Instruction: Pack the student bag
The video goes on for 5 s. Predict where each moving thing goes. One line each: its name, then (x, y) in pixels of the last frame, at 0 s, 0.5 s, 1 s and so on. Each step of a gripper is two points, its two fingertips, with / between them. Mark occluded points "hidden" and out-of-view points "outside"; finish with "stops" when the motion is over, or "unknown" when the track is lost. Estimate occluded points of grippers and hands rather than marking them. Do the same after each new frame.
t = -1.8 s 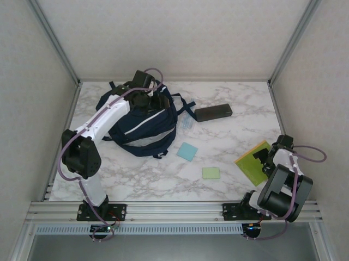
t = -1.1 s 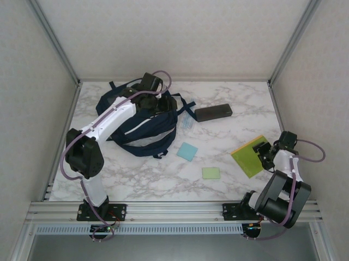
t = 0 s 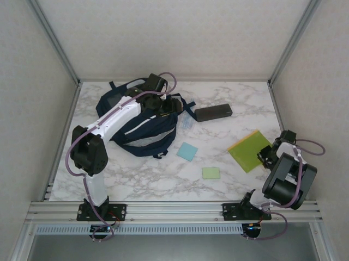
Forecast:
green notebook with yellow spine: (250, 151) (246, 146) (237, 140) (225, 133) (222, 132) (223, 132) (224, 131) (226, 127) (227, 125) (223, 122) (214, 110)
left gripper: (181, 112)/(182, 105) (185, 114)/(186, 107) (195, 121)/(196, 114) (199, 127)/(200, 120) (203, 129)/(204, 122) (208, 131)/(210, 124) (211, 133)/(213, 126) (211, 133)/(213, 126) (210, 133)/(213, 126) (196, 108)/(197, 100) (195, 114)/(198, 107)
right gripper: (258, 155)/(267, 167) (253, 146)/(263, 159) (238, 137)/(251, 150) (224, 132)/(238, 143) (224, 131)/(237, 143) (227, 131)/(239, 145) (229, 130)/(239, 144) (229, 125)/(237, 137) (230, 125)/(236, 134) (229, 119)/(235, 127) (225, 110)/(230, 116)

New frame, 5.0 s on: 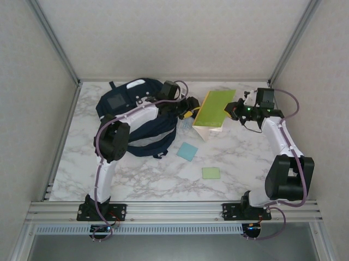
green notebook with yellow spine: (214, 110) (209, 111) (199, 107) (185, 98) (188, 97) (199, 100) (210, 102) (207, 107) (190, 111) (162, 114) (147, 116)
left gripper: (195, 114)/(198, 107) (193, 112)/(197, 105) (187, 109)/(190, 102) (175, 105)/(177, 99) (174, 107)/(176, 101) (168, 114)/(172, 110) (163, 122)/(168, 119) (157, 109)/(162, 105) (154, 96)/(158, 92) stops
right gripper: (225, 110)/(230, 116) (223, 107)/(231, 121) (211, 107)/(220, 126) (190, 109)/(195, 127) (190, 110)/(193, 119) (201, 111)/(204, 119) (212, 113)/(216, 119) (209, 117)/(214, 123) (194, 119)/(198, 125) (165, 119)/(167, 124) (149, 121)/(146, 127)

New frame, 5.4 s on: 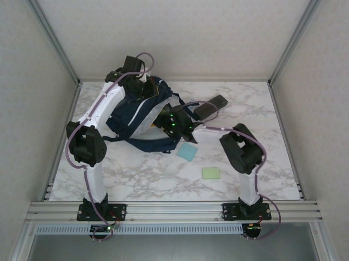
navy blue backpack: (143, 115) (150, 119) (152, 120) (151, 120) (148, 115) (149, 113) stops
green notebook with yellow spine: (150, 115) (157, 118) hidden hidden hidden hidden hidden hidden hidden hidden hidden
left gripper: (154, 96)/(159, 92) (158, 102)/(162, 98) (117, 129)/(135, 109) (117, 146)/(127, 136) (119, 142)/(126, 134) (125, 140)/(131, 132) (131, 139)/(137, 130) (132, 138)/(138, 129) (132, 139)/(137, 130) (133, 138)/(139, 129) (134, 136)/(140, 128)
right gripper: (156, 119)/(152, 126) (177, 115)/(177, 123) (179, 125)/(178, 132) (177, 129)/(178, 135) (176, 110)/(176, 117) (175, 107)/(175, 113) (157, 126)/(158, 134) (139, 133)/(140, 142) (133, 131)/(136, 139) (142, 134)/(144, 142) (148, 136)/(150, 144)

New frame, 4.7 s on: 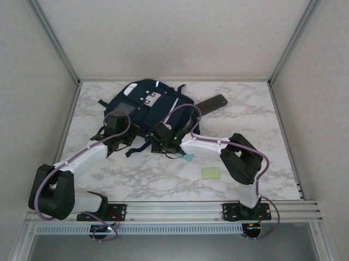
navy blue backpack: (152, 113) (151, 113) (151, 111) (151, 111) (151, 112) (150, 111) (151, 111) (149, 111) (149, 111) (143, 117) (142, 116)
blue sticky note pad: (187, 152) (187, 152) (187, 152) (187, 152) (187, 152) (187, 152) (187, 152) (186, 153) (185, 154) (183, 160) (183, 160)
left gripper: (134, 137)/(140, 129) (134, 135)/(140, 127) (135, 137)/(139, 127) (134, 137)/(139, 127) (131, 134)/(137, 126) (128, 129)/(133, 121) (124, 130)/(133, 110) (131, 152)/(140, 130) (146, 149)/(151, 136) (131, 149)/(136, 141) (129, 154)/(136, 140)
right gripper: (148, 136)/(151, 145) (147, 136)/(149, 144) (141, 130)/(144, 139) (139, 127)/(142, 137) (148, 135)/(150, 143) (162, 140)/(166, 144) (160, 140)/(167, 143) (156, 141)/(164, 144) (154, 141)/(161, 145) (171, 143)/(176, 147) (164, 141)/(169, 145)

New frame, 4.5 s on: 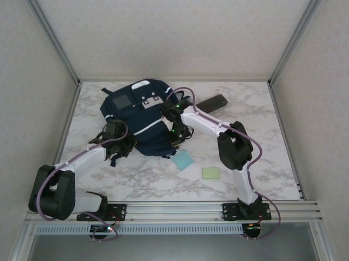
navy blue backpack: (143, 117) (142, 116) (140, 114) (138, 113) (138, 112) (137, 113) (135, 116) (134, 118) (134, 120) (134, 121) (136, 118)
left gripper: (131, 149)/(136, 141) (129, 154)/(136, 140) (126, 159)/(135, 140) (124, 164)/(134, 139) (141, 153)/(147, 137) (143, 151)/(148, 139) (135, 154)/(140, 143) (127, 158)/(132, 148) (123, 156)/(129, 147) (119, 153)/(126, 144) (112, 145)/(119, 138)
right gripper: (171, 143)/(176, 147) (164, 141)/(169, 145) (156, 139)/(162, 142) (149, 136)/(154, 140) (152, 140)/(158, 145) (157, 135)/(162, 141) (163, 126)/(168, 132) (169, 117)/(173, 123) (169, 111)/(172, 116) (167, 105)/(170, 110) (168, 103)/(171, 108)

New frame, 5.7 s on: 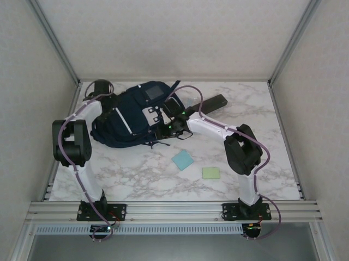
navy blue backpack: (137, 115) (138, 115) (139, 115) (140, 115) (144, 115) (150, 114) (152, 114) (144, 114) (135, 115) (130, 115) (130, 114)
left gripper: (104, 120)/(110, 115) (109, 130)/(124, 111) (111, 137)/(127, 116) (113, 137)/(129, 116) (123, 133)/(138, 118) (136, 127)/(151, 122) (135, 126)/(151, 122) (137, 131)/(153, 125) (139, 138)/(154, 129) stops
right gripper: (156, 132)/(159, 139) (144, 124)/(149, 131) (144, 130)/(150, 135) (149, 127)/(152, 132) (158, 122)/(159, 128) (168, 116)/(169, 123) (181, 108)/(183, 115) (177, 113)/(179, 119) (169, 119)/(172, 126) (165, 124)/(168, 129) (164, 125)/(167, 130)

